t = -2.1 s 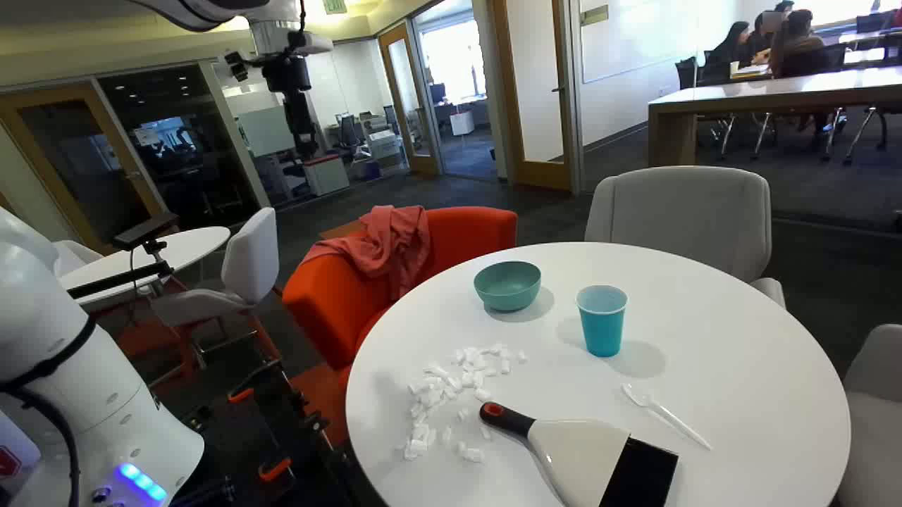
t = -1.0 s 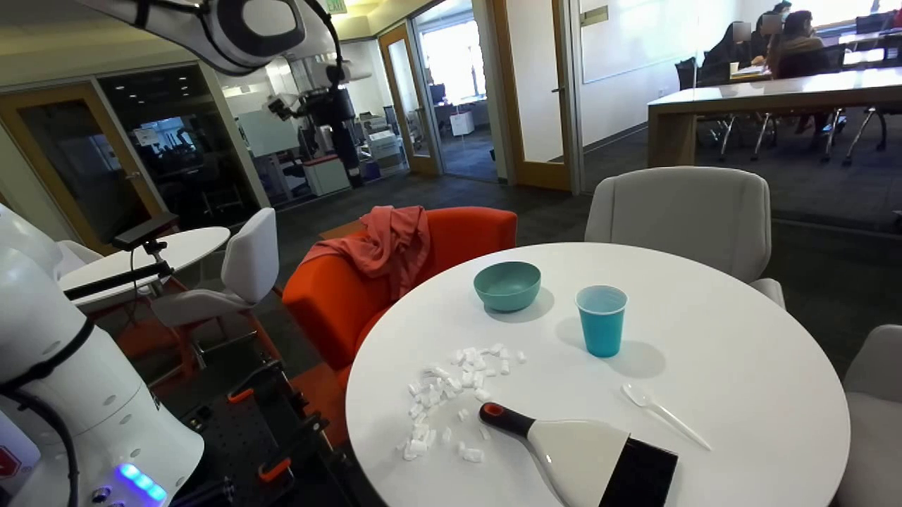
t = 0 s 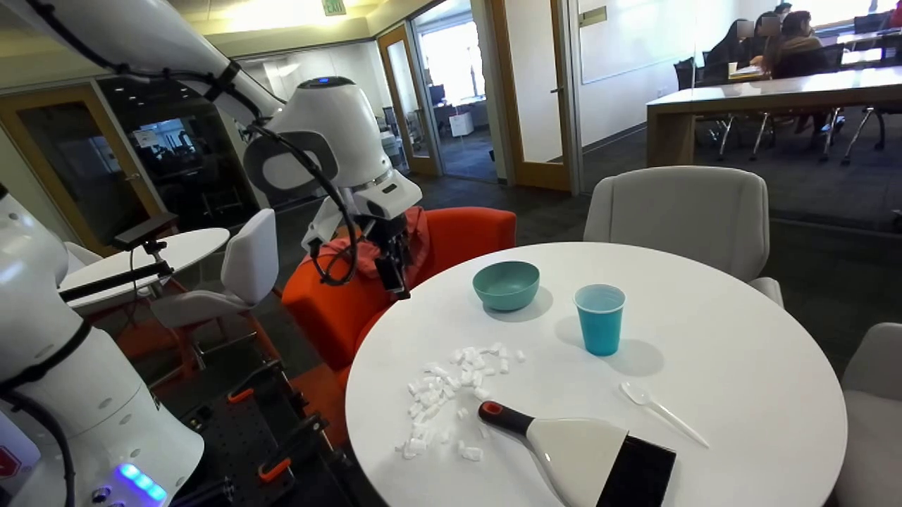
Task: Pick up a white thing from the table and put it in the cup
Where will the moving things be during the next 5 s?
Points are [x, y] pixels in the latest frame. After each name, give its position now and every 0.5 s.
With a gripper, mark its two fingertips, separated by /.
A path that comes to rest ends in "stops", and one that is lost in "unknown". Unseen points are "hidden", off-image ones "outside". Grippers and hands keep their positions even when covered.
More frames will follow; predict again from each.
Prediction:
white foam packing peanut: [441, 390] [441, 390] [441, 390] [441, 390] [441, 390] [442, 390] [447, 387] [469, 362] [501, 325] [529, 299] [559, 288]
small white foam piece: [434, 370] [434, 370] [434, 370] [434, 370] [434, 370] hidden hidden hidden hidden [457, 325] [457, 325]
gripper: [407, 296]/[410, 266] [406, 298]/[409, 268] [415, 349]/[422, 318] [426, 382]/[434, 350] [434, 395]/[440, 363] [435, 398]/[441, 373] [442, 389]/[443, 382] [469, 364]/[469, 362] [514, 312]/[514, 310] [519, 307]/[519, 306] [563, 282]/[563, 280]

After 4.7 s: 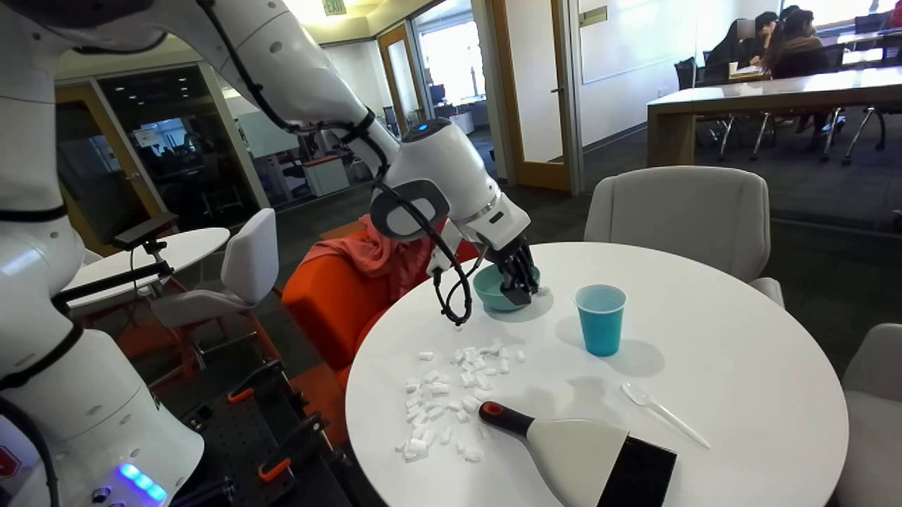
white foam packing peanut: [540, 293] [576, 284] [598, 286] [602, 296] [600, 302] [597, 302] [594, 303] [587, 301] stops
gripper: [537, 295]/[537, 293] [579, 280]/[579, 278] [596, 286]/[596, 284] [595, 296]/[595, 293] [592, 305]/[596, 281] [591, 308]/[596, 271] [588, 305]/[596, 268] [579, 295]/[594, 258] [576, 297]/[599, 262] stops

